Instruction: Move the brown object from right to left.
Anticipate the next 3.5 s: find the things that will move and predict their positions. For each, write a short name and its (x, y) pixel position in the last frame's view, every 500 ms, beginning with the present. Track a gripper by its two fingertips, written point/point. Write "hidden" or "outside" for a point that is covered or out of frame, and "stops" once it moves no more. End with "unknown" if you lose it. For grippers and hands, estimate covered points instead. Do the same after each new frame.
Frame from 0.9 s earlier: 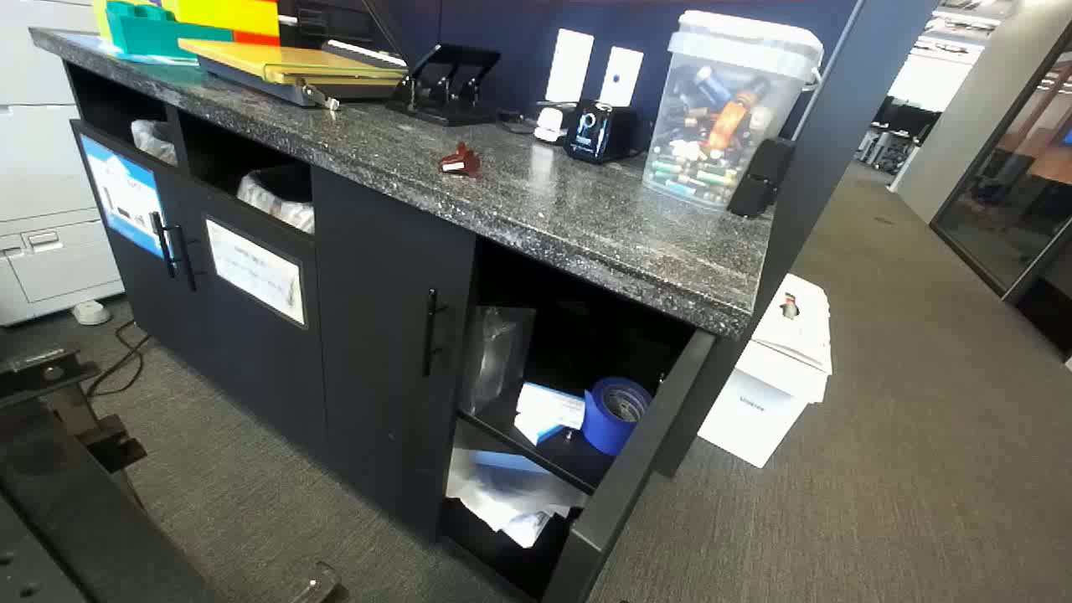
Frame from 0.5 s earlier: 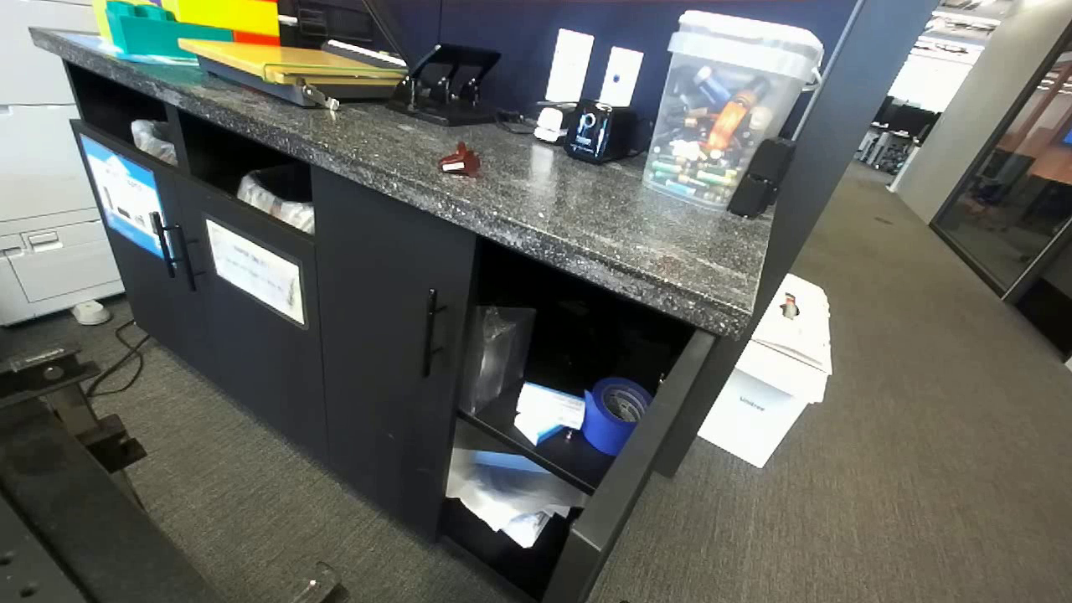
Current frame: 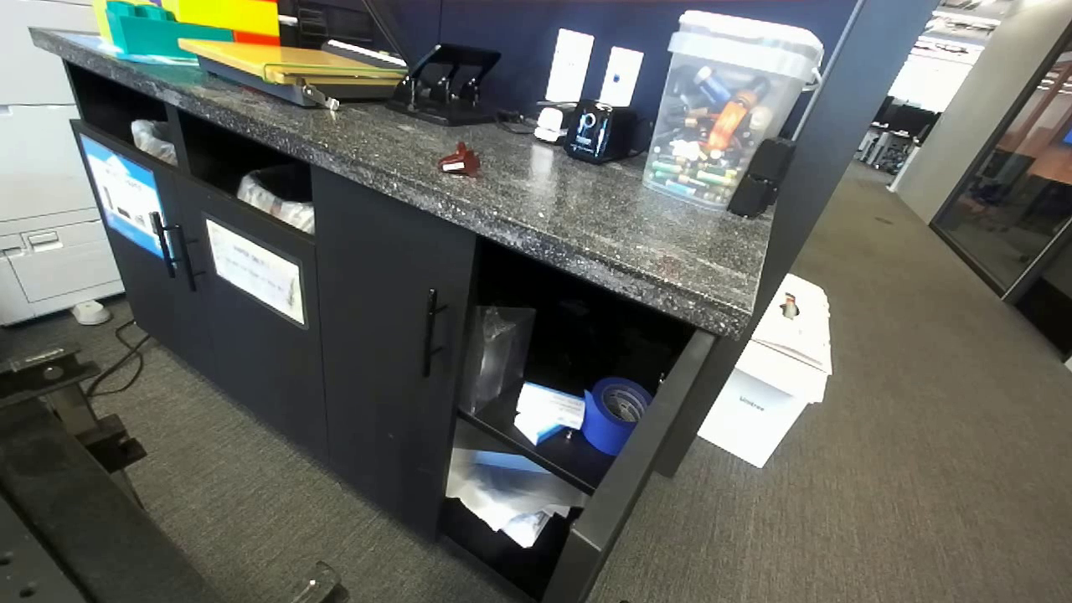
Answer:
brown staple remover: (461, 161) (461, 161) (461, 161) (461, 161) (461, 161) (452, 146) (375, 120) (334, 105)
gripper: outside outside (462, 110)/(438, 89) (477, 152)/(460, 130) (478, 174)/(467, 157) (470, 157)/(467, 151) (391, 126)/(389, 121) (336, 103)/(337, 97)

